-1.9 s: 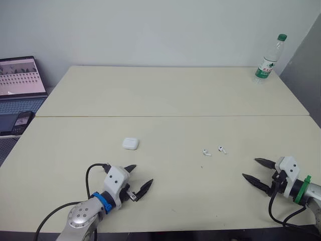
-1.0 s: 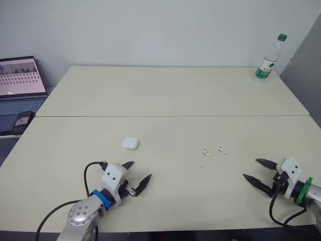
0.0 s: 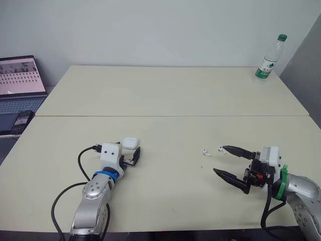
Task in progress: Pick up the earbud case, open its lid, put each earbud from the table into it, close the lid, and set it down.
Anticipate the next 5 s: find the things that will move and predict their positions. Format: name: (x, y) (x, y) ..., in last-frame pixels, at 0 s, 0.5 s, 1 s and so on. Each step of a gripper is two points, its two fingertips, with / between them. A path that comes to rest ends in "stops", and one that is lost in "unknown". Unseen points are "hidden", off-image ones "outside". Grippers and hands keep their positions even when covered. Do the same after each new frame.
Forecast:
white earbud case: (131, 144) (129, 143) (143, 111) (176, 113) (196, 115) (197, 116) (208, 121) (205, 132) (197, 139) (195, 141) (196, 143)
left gripper: (120, 142)/(140, 146) (121, 143)/(137, 145) (135, 110)/(151, 115) (169, 110)/(183, 120) (190, 110)/(202, 123) (190, 111)/(204, 126) (182, 114)/(195, 130) (185, 129)/(193, 144) (192, 138)/(197, 152) (192, 141)/(196, 150) (194, 143)/(197, 151)
right gripper: (222, 147)/(213, 168) (222, 146)/(213, 167) (225, 129)/(211, 140) (210, 118)/(203, 123) (201, 113)/(198, 114) (201, 115)/(198, 117) (212, 121)/(209, 123) (211, 129)/(208, 134) (205, 132)/(201, 141) (203, 133)/(199, 142) (203, 128)/(199, 142)

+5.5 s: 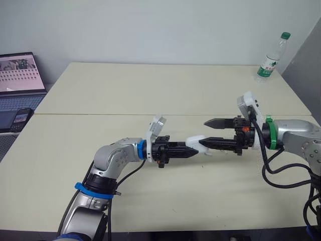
white earbud case: (197, 145) (196, 147) (196, 148) (196, 148) (188, 139) (176, 135) (172, 132) (174, 131) (173, 136) (172, 143) (172, 143)
white earbud: (207, 153) (207, 153) (207, 153) (207, 153) (207, 153) (207, 153) (207, 153) (208, 153) (233, 164) (265, 177) (267, 178)
left gripper: (195, 146)/(199, 152) (194, 148)/(197, 154) (194, 149)/(198, 155) (194, 151)/(197, 158) (187, 142)/(190, 148) (176, 137)/(179, 143) (172, 135)/(175, 140) (173, 133)/(176, 138) (172, 138)/(175, 144) (170, 145)/(173, 152) (171, 146)/(174, 152)
right gripper: (204, 124)/(198, 141) (206, 118)/(197, 133) (200, 129)/(194, 147) (203, 125)/(196, 140) (215, 116)/(204, 131) (211, 136)/(202, 153) (209, 146)/(202, 159) (209, 149)/(206, 155) (234, 161)/(232, 166) (265, 174)/(264, 180) (272, 169)/(269, 188)

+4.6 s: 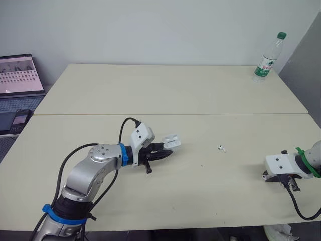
white earbud case: (172, 143) (173, 143) (171, 143) (171, 142) (171, 142) (172, 141) (175, 133) (178, 125) (192, 111) (201, 106) (202, 108)
white earbud: (265, 177) (267, 178) hidden hidden hidden (269, 174) (253, 160) (237, 146) hidden (199, 108) (198, 108)
left gripper: (170, 145)/(173, 152) (171, 146)/(174, 152) (170, 146)/(173, 152) (169, 145)/(172, 151) (169, 144)/(172, 150) (170, 143)/(173, 149) (173, 135)/(177, 141) (176, 127)/(181, 132) (190, 114)/(196, 118) (198, 109)/(205, 114) (200, 111)/(207, 115)
right gripper: (265, 174)/(264, 180) (273, 168)/(271, 190) (268, 168)/(266, 186) (269, 176)/(268, 182) (274, 174)/(272, 186) (272, 173)/(272, 179) (254, 158)/(253, 164) (237, 143)/(235, 149) (217, 116)/(215, 118) (204, 105)/(201, 106) (201, 103)/(199, 104)

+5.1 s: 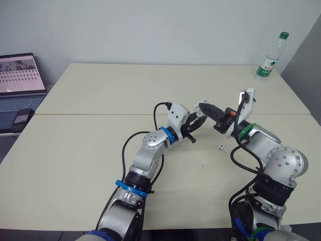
white earbud case: (202, 108) (203, 108) (202, 108) (198, 111) (185, 128) (179, 138) (180, 138) (179, 138) stops
white earbud: (198, 108) (198, 111) (197, 114) (201, 155) (212, 166) (212, 165) (212, 165) (212, 166) (238, 175) (256, 179) (259, 178)
left gripper: (201, 111)/(207, 116) (201, 111)/(207, 116) (201, 111)/(207, 116) (196, 114)/(202, 119) (183, 130)/(187, 136) (178, 140)/(181, 146) (178, 139)/(181, 145) (177, 140)/(181, 146) (176, 141)/(180, 148) stops
right gripper: (201, 103)/(199, 104) (200, 107)/(197, 108) (201, 105)/(195, 104) (217, 104)/(210, 105) (229, 130)/(215, 141) (221, 153)/(212, 170) (215, 156)/(210, 174) (213, 162)/(211, 169) (239, 172)/(238, 176) (258, 172)/(256, 182) (260, 163)/(258, 182)

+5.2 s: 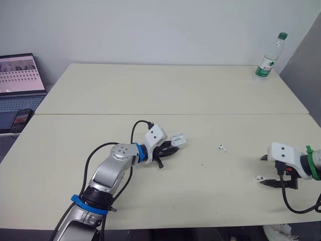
white earbud case: (178, 141) (178, 141) (178, 140) (179, 140) (178, 140) (180, 139) (189, 136) (198, 132) (204, 128) stops
white earbud: (260, 178) (258, 174) (259, 172) (259, 172) (259, 172) hidden hidden hidden hidden hidden (199, 126)
left gripper: (176, 142)/(180, 148) (176, 142)/(180, 148) (176, 142)/(180, 148) (177, 142)/(180, 148) (177, 142)/(180, 148) (178, 141)/(182, 147) (188, 137)/(191, 143) (197, 134)/(201, 139) (203, 131)/(207, 136) stops
right gripper: (260, 159)/(259, 182) (260, 154)/(258, 176) (262, 154)/(258, 176) (262, 159)/(257, 178) (258, 164)/(255, 175) (253, 166)/(251, 170) (235, 148)/(232, 151) (217, 130)/(213, 132) (206, 120)/(202, 121) (205, 121)/(201, 122) (206, 121)/(198, 122)

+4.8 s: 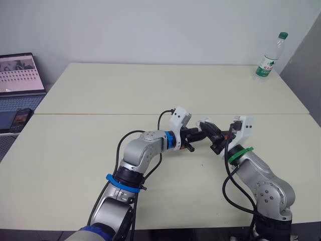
white earbud case: (204, 126) (204, 127) (198, 126) (192, 126) (186, 125) (184, 128) stops
white earbud: (199, 126) hidden hidden hidden (184, 125) (182, 128) stops
white earbud: hidden hidden hidden hidden (221, 147) (247, 164) (273, 182) (274, 184) (272, 183) stops
left gripper: (203, 129)/(208, 134) (203, 130)/(208, 135) (197, 129)/(201, 134) (191, 128)/(195, 133) (185, 127)/(189, 132) (182, 130)/(187, 135) stops
right gripper: (204, 122)/(200, 123) (209, 120)/(197, 120) (213, 129)/(204, 130) (217, 137)/(211, 139) (221, 146)/(218, 149) (245, 162)/(244, 167) (268, 179)/(271, 186) (269, 172)/(275, 189) (271, 172)/(272, 188) (268, 174)/(268, 186) (267, 175)/(267, 187)

